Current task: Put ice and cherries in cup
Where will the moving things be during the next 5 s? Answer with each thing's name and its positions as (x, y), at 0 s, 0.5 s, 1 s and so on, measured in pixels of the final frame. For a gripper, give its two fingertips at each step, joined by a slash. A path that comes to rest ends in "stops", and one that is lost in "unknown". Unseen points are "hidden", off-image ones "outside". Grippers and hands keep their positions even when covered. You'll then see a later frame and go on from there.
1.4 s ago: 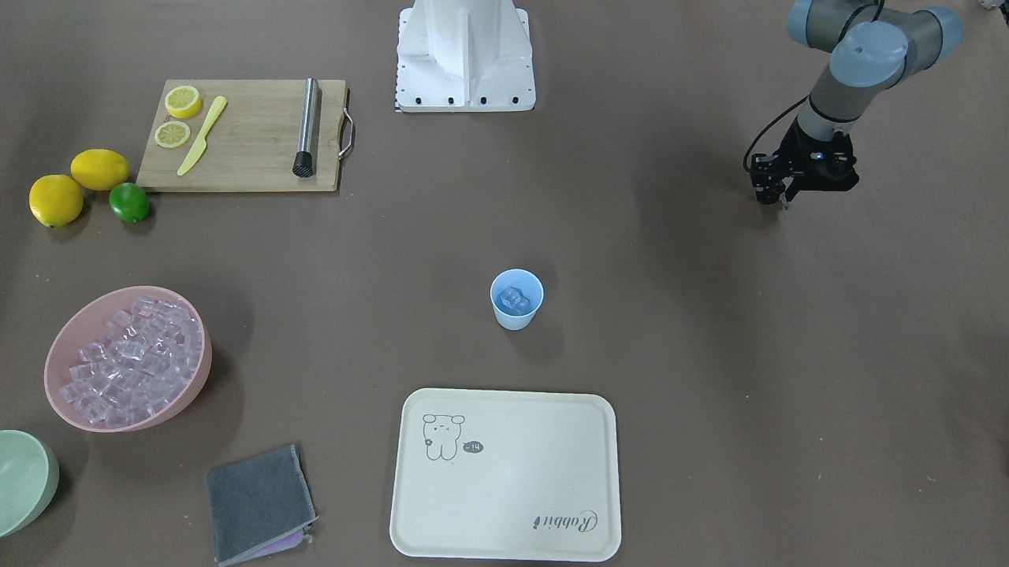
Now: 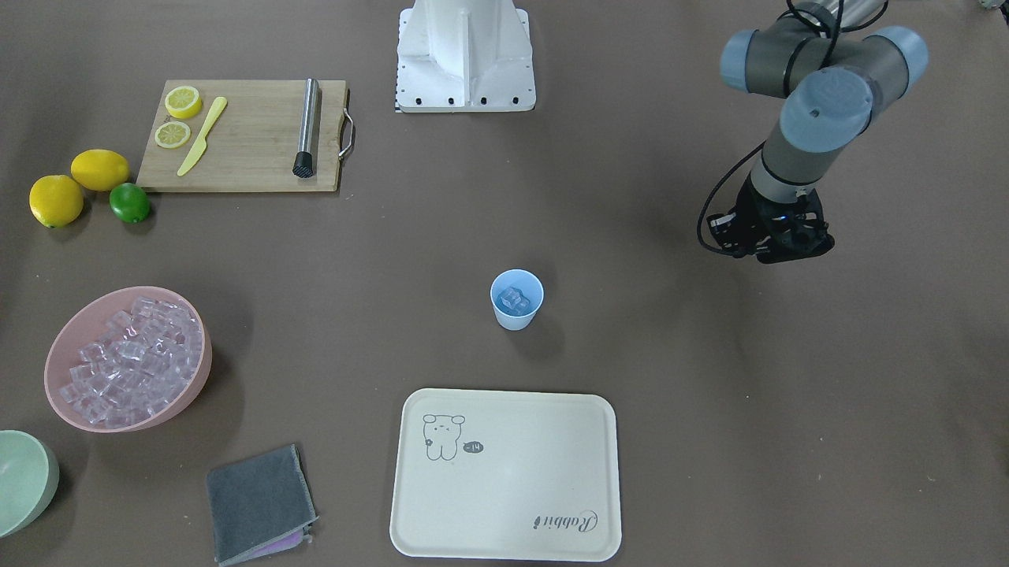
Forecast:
dark cherries: hidden hidden hidden hidden (514, 275) (510, 287) (507, 299) stops
robot's left gripper: (745, 247)/(729, 249) (707, 261)/(691, 268) (613, 261)/(598, 271) (548, 256)/(534, 268) (531, 260)/(516, 274) (549, 247)/(512, 276) (702, 225)/(648, 248) (985, 208)/(922, 219) outside outside outside

